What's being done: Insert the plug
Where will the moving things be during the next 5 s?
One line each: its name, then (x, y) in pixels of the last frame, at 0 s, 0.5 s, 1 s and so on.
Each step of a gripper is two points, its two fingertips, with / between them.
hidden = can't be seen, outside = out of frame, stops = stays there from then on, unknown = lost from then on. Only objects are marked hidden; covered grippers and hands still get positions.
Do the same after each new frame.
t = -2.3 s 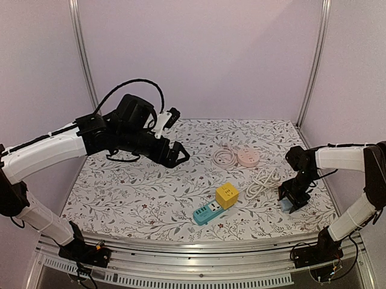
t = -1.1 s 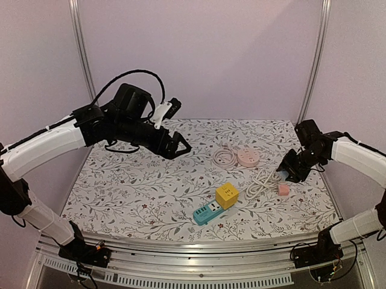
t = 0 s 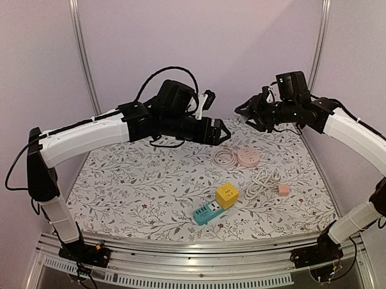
light blue plug: (242, 117) (242, 117) (242, 117) (242, 117) (241, 119) (235, 120) (232, 125) (230, 130) (230, 132) stops
robot's left gripper: (210, 133)/(230, 136) (219, 124)/(237, 125) (228, 120)/(239, 121) (240, 123)/(241, 123) (240, 125)/(241, 125) (230, 127)/(231, 127) (218, 134)/(218, 134) (220, 140)/(221, 140) (224, 144)/(224, 144) stops
robot's right gripper: (236, 111)/(243, 119) (235, 111)/(242, 119) (235, 111)/(242, 119) (236, 111)/(242, 119) (237, 112)/(244, 122) (238, 105)/(253, 120) (246, 107)/(248, 114) (242, 121)/(238, 127) (233, 128)/(229, 134) (227, 133)/(225, 137) (227, 133)/(226, 137)

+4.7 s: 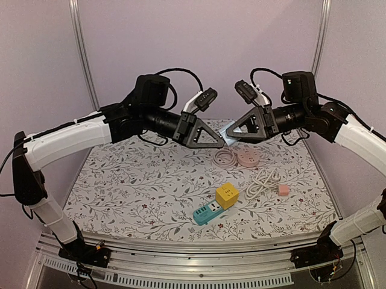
light blue plug: (230, 133) (230, 133) (231, 134) (232, 139) (239, 147) (248, 158) (255, 163) (258, 165) (261, 167) (264, 167) (265, 168)
teal power strip: (213, 210) (213, 210) (213, 210) (213, 210) (213, 210) (213, 210) (213, 210) (212, 206) (209, 202) (182, 186) (188, 186)
yellow cube adapter: (227, 196) (227, 196) (227, 196) (227, 196) (227, 196) (227, 196) (227, 196) (223, 191) (219, 186) (185, 168) (191, 167)
white bundled cord: (262, 184) (262, 184) (262, 184) (262, 184) (262, 184) (262, 184) (262, 184) (262, 184) (260, 184) (223, 167) (226, 161)
robot's left gripper: (223, 144)/(223, 144) (223, 146)/(223, 146) (223, 147)/(224, 146) (202, 149)/(212, 150) (177, 169)/(194, 179) (187, 194)/(203, 211) (196, 201)/(209, 217) (200, 207)/(207, 216) (194, 202)/(204, 210) (170, 190)/(182, 191) (182, 192)/(195, 192)
robot's right gripper: (227, 133)/(225, 137) (227, 135)/(226, 138) (226, 136)/(226, 138) (225, 140)/(227, 142) (233, 146)/(238, 148) (242, 160)/(248, 162) (249, 162)/(255, 164) (250, 163)/(256, 165) (257, 164)/(263, 166) (261, 164)/(267, 166) (260, 165)/(267, 167)

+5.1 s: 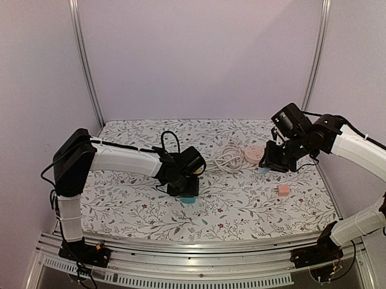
light blue plug: (265, 168) (263, 169) (256, 165) (249, 161) (209, 163) (199, 177) (197, 180) (195, 179) (195, 181) (194, 181) (193, 178)
robot's left gripper: (182, 193)/(196, 192) (180, 187)/(200, 187) (164, 170)/(189, 169) (140, 163)/(164, 163) (127, 159)/(150, 159) (119, 164)/(141, 167) (114, 169)/(135, 175) stops
robot's right gripper: (260, 165)/(267, 167) (259, 166)/(265, 168) (255, 162)/(261, 164) (244, 158)/(250, 161) (205, 159)/(212, 162) (194, 175)/(201, 178) (194, 180)/(200, 182) (192, 177)/(198, 180) (192, 179)/(198, 181) (192, 178)/(198, 180) (191, 173)/(198, 176)

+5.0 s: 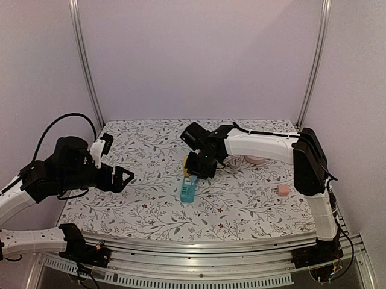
light blue plug: (193, 178) (194, 178) (193, 179) (200, 181) (206, 184) stops
teal power strip: (189, 185) (189, 185) (189, 185) (196, 188) (203, 191) (203, 191) (204, 191) stops
yellow cube adapter: (191, 166) (192, 166) hidden hidden hidden hidden hidden (207, 171) stops
white bundled cord: (226, 161) (226, 161) (226, 161) (230, 161) (234, 161) stops
robot's right gripper: (192, 173)/(198, 176) (193, 175)/(199, 177) (192, 176)/(198, 178) (199, 180)/(205, 182) (206, 185)/(212, 186) (206, 186)/(212, 186) (205, 185)/(212, 186) (204, 188)/(220, 189) (208, 179)/(234, 184) (246, 187)/(272, 197) (284, 176)/(296, 198)

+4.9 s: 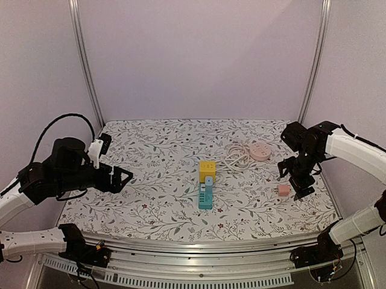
pink plug: (283, 190) (283, 190) (283, 190) (283, 190) (270, 159) (242, 145) (235, 141) (232, 140) (228, 136) (224, 133) (222, 137)
robot's left gripper: (112, 169)/(132, 175) (112, 169)/(132, 175) (112, 169)/(132, 175) (112, 169)/(133, 176) (124, 151)/(142, 155) (166, 142)/(185, 140) (201, 151)/(219, 149) (222, 142)/(234, 140) (230, 140)/(235, 140) (216, 135)/(219, 134) (216, 141)/(218, 139)
robot's right gripper: (283, 177)/(296, 199) (285, 173)/(293, 192) (281, 178)/(287, 193) (282, 186)/(285, 194) (266, 155)/(271, 164) (236, 140)/(243, 149) (228, 135)/(236, 144) (226, 135)/(234, 144) (223, 128)/(237, 144) (240, 118)/(250, 132) (237, 131)/(236, 139)

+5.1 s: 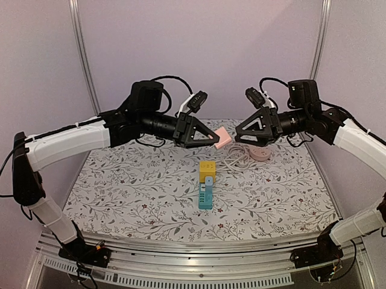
pink plug: (222, 137) (226, 144) (230, 148) (230, 152) (236, 146) (253, 133) (264, 138) (268, 144) (266, 146) stops
robot's left gripper: (217, 141)/(218, 139) (221, 148)/(222, 146) (225, 151)/(226, 149) (225, 155)/(228, 151) (206, 156)/(216, 151) (170, 149)/(187, 150) (128, 152)/(150, 157) (111, 161)/(134, 167) (106, 163)/(130, 169) stops
robot's right gripper: (236, 131)/(235, 139) (234, 137)/(231, 142) (230, 145)/(229, 147) (230, 149)/(230, 151) (236, 143)/(238, 145) (252, 127)/(258, 131) (265, 133)/(270, 136) (269, 143)/(273, 147) (267, 143)/(271, 147) stops

